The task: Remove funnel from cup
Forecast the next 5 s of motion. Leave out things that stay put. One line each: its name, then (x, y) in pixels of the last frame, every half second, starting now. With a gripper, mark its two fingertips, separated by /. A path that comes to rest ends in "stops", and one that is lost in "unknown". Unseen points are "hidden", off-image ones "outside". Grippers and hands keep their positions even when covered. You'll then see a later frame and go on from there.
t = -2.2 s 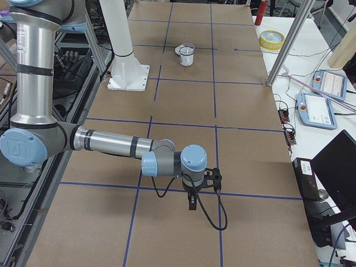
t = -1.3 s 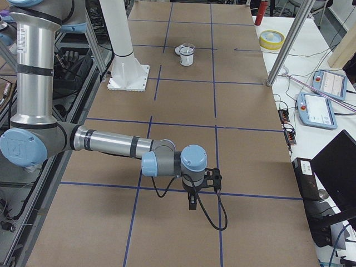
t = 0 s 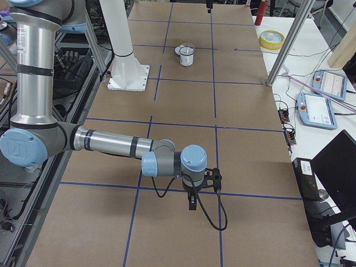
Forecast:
clear glass funnel: (187, 50) (187, 50) (187, 50) (187, 50) (187, 50) (190, 48) (203, 44) (215, 39) (225, 45) (229, 52) (229, 55)
robot's left gripper: (210, 13)/(208, 17) (201, 32)/(202, 37) (190, 45)/(192, 51) (188, 53)/(189, 59) (187, 56)/(187, 58) (186, 53)/(186, 53) (196, 36)/(196, 37) (218, 35)/(218, 35) (232, 44)/(233, 44) (233, 50)/(233, 50) (230, 52)/(233, 51)

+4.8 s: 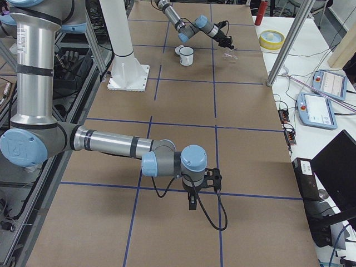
robot's left gripper: (232, 51)/(233, 51) (230, 50)/(234, 49) (220, 40)/(224, 38) (199, 26)/(201, 28) (190, 30)/(190, 35) (186, 40)/(185, 46) (185, 44)/(184, 50) (183, 46)/(182, 52) (183, 47)/(182, 52) stops

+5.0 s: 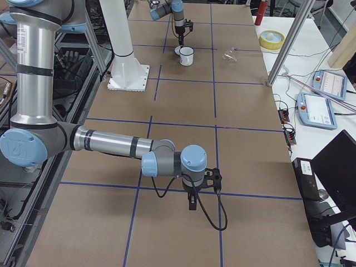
white lid with knob: (181, 50) (184, 47) (186, 45) (189, 43) (188, 45) (187, 47) stops
robot's left gripper: (182, 49)/(182, 51) (184, 40)/(184, 42) (186, 34)/(186, 36) (190, 41)/(190, 43) (190, 44)/(190, 46) (188, 46)/(188, 49) stops

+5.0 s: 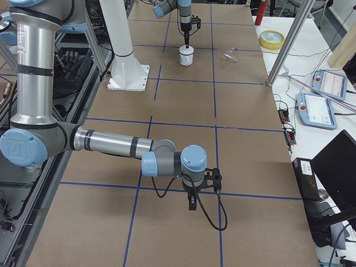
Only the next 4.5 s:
robot's left gripper: (187, 46)/(187, 51) (191, 38)/(189, 45) (202, 18)/(199, 23) (201, 2)/(199, 7) outside/(195, 3) stops

